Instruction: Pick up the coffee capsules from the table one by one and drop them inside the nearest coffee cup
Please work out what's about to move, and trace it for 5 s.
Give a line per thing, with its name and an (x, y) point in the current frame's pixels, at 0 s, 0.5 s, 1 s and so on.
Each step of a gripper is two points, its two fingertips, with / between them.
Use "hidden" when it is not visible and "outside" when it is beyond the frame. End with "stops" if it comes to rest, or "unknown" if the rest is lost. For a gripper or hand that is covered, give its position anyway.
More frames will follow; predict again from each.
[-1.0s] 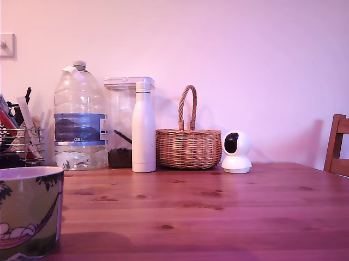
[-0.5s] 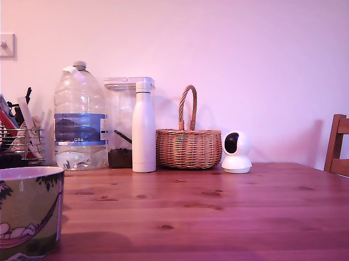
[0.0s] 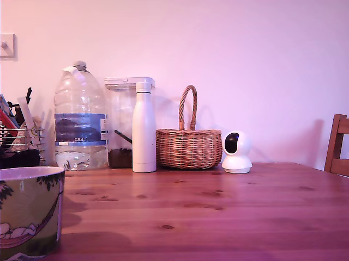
dark coffee capsule: hidden hidden hidden hidden hidden hidden hidden (34, 124) (39, 111) (44, 98) (40, 101)
black robot gripper: (46, 197)/(22, 201) (43, 198)/(19, 201) (46, 200)/(23, 203) (47, 203)/(25, 205) (43, 203)/(26, 206) (43, 199)/(28, 202) (41, 163)/(27, 165) (39, 126)/(26, 127) (44, 112)/(29, 115) (49, 99)/(33, 103) (46, 103)/(28, 108)

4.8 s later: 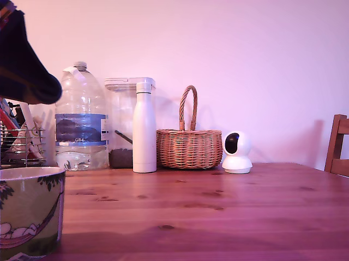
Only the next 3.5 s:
dark coffee capsule: (46, 90) (30, 118) (31, 128) (33, 133) (26, 145) (20, 158) hidden hidden
black robot gripper: (52, 91)/(35, 96) (36, 120)/(18, 126) (37, 130)/(17, 134) (39, 135)/(17, 139) (32, 147)/(9, 152) (24, 159)/(2, 163) (24, 156)/(2, 160) (24, 153)/(1, 157)

